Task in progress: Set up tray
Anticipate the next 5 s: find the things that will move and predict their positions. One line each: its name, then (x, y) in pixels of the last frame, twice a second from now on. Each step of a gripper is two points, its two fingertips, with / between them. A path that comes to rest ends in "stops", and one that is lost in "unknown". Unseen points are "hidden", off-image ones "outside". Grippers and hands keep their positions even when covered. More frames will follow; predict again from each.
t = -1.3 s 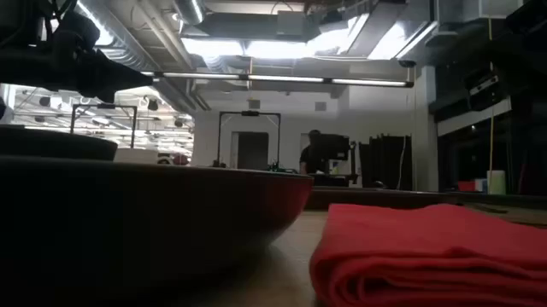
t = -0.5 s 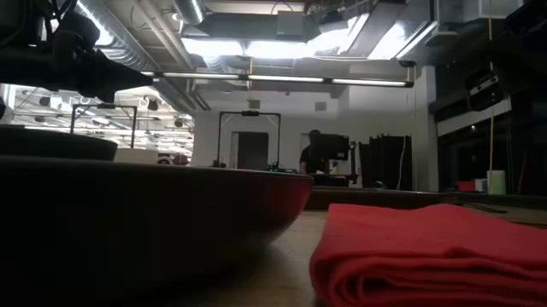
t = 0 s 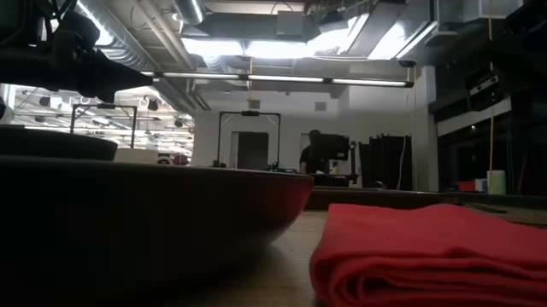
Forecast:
robot's left gripper: (153, 82)/(153, 82) (153, 82)/(153, 82) (153, 82)/(153, 82) (153, 82)/(153, 82) (153, 82)/(153, 82) (153, 82)/(153, 82) (153, 82)/(153, 82) (154, 82)/(153, 82) (148, 76)/(147, 76) (148, 77)/(147, 77) (157, 70)/(157, 70)
robot's right gripper: (493, 47)/(490, 48) (492, 47)/(490, 48) (493, 46)/(490, 48) (493, 46)/(490, 48) (492, 47)/(490, 48) (492, 47)/(489, 48) (474, 51)/(472, 52) (474, 52)/(472, 53) (475, 51)/(473, 52) (443, 62)/(442, 63) (442, 37)/(441, 38)

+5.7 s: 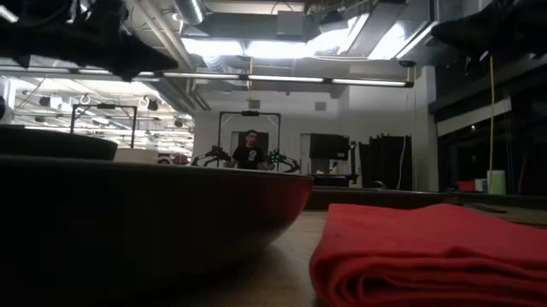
robot's left gripper: (180, 66)/(180, 66) (196, 70)/(196, 70) (199, 75)/(199, 75) (200, 91)/(203, 90) (188, 92)/(194, 96) (155, 106)/(162, 106) (143, 130)/(145, 132) (141, 140)/(144, 142) (139, 150)/(142, 151) stops
robot's right gripper: (435, 28)/(434, 29) (404, 46)/(404, 46) (388, 63)/(388, 63) (387, 60)/(387, 61) (387, 60)/(387, 60) (386, 55)/(386, 55) (385, 47)/(385, 47) stops

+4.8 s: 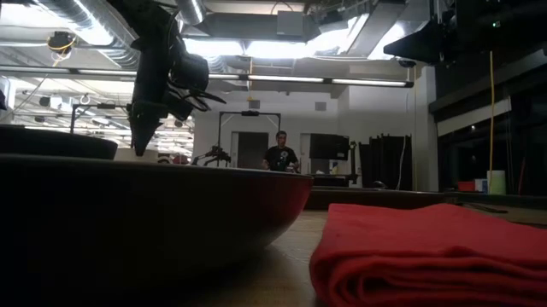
white mug: (136, 170) (138, 170) (145, 140) (153, 110) (191, 121) (216, 136) (220, 151) (222, 164) (220, 170) stops
robot's left gripper: (139, 153)/(140, 154) (139, 153)/(139, 153) (144, 136)/(144, 136) (147, 91)/(147, 91) (185, 104)/(185, 104) (218, 122)/(218, 121) (220, 137)/(220, 137) (225, 148)/(225, 148) (221, 153)/(221, 153) stops
robot's right gripper: (385, 48)/(385, 48) (385, 48)/(385, 48) (385, 48)/(385, 48) (385, 48)/(385, 48) (385, 47)/(385, 47) (385, 47)/(385, 47) (380, 58)/(380, 58) (379, 50)/(379, 50) (379, 46)/(379, 46) (379, 42)/(379, 42) (379, 42)/(379, 42)

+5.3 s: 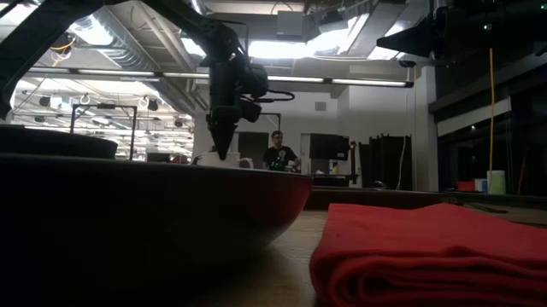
robot's left gripper: (223, 157)/(223, 157) (224, 156)/(224, 156) (231, 138)/(233, 138) (220, 109)/(222, 108) (220, 80)/(221, 79) (201, 61)/(202, 59) (161, 70)/(161, 70) (131, 70)/(132, 69) (127, 72)/(130, 70) (109, 99)/(119, 97) (101, 124)/(113, 121)
robot's right gripper: (379, 42)/(379, 42) (379, 42)/(379, 42) (379, 42)/(379, 42) (379, 46)/(379, 46) (379, 51)/(379, 51) (379, 47)/(379, 47) (379, 45)/(379, 45) (380, 42)/(380, 42) (381, 45)/(380, 45) (382, 53)/(381, 53) (382, 54)/(382, 55)

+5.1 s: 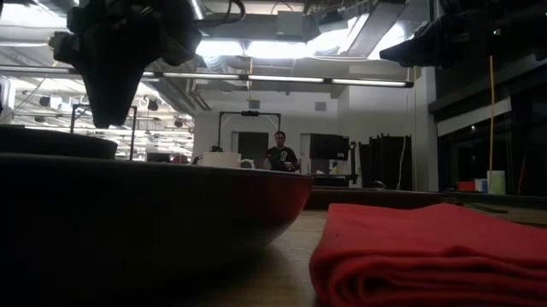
dark plate: (124, 222) (124, 222) (126, 222) (129, 223) (130, 223) (130, 223) (130, 223) (146, 221) (171, 217) (179, 200) (157, 142)
folded red napkin: (432, 254) (432, 254) (432, 254) (432, 254) (432, 254) (432, 254) (432, 254) (437, 255) (444, 256) stops
robot's left gripper: (107, 129)/(119, 126) (140, 152)/(149, 151) (157, 185)/(160, 184) (158, 177)/(159, 174) (164, 177)/(165, 172) (164, 182)/(164, 175) (162, 197)/(158, 193) (161, 195)/(161, 195) (142, 191)/(142, 190) (168, 130)/(168, 130) (187, 80)/(187, 80)

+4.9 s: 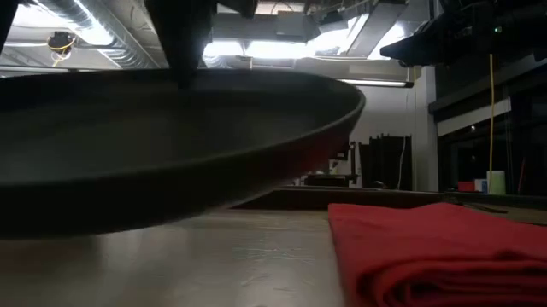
dark plate: (150, 145) (185, 132) (221, 119) (256, 106) (247, 139) (230, 162) (227, 168) (230, 169) (231, 171) (233, 174) (240, 186)
robot's left gripper: (183, 86)/(183, 86) (200, 57)/(200, 57) (222, 46)/(222, 46) (223, 94)/(223, 94) (215, 132)/(215, 132) (194, 153)/(194, 153) (197, 157)/(197, 157) stops

